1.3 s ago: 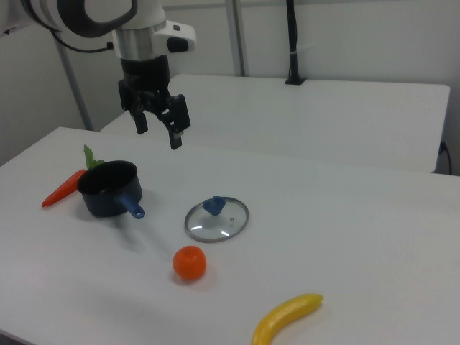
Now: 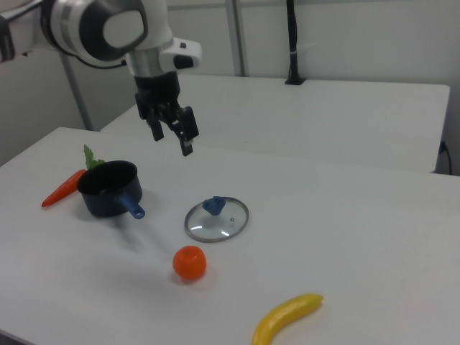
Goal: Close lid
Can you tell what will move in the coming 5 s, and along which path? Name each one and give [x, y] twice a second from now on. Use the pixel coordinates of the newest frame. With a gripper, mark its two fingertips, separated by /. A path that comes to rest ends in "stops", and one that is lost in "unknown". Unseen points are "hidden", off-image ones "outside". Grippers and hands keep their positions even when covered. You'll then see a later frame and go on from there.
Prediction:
glass lid with blue knob: [216, 218] [216, 218] [216, 218] [216, 218] [216, 218] [217, 218] [218, 216] [221, 202] [180, 168] [142, 167] [107, 173]
gripper: [188, 153]/[162, 140] [203, 164]/[180, 150] [212, 186]/[195, 169] [225, 209]/[208, 192] [224, 212]/[210, 195] [221, 214]/[207, 198] [220, 215]/[212, 204] [223, 200]/[214, 188] [189, 161]/[180, 151] [127, 154]/[119, 145] [109, 168]/[100, 161]

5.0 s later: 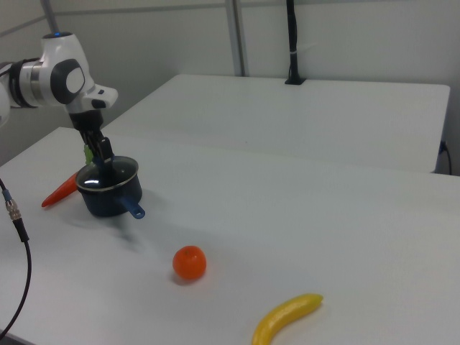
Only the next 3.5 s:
gripper: [109, 168]/[100, 160] [111, 171]/[102, 164] [111, 171]/[103, 163] [105, 171]/[96, 164] [105, 171]/[93, 161] [122, 145]/[109, 132] [156, 125]/[134, 115] [153, 135]/[127, 126]

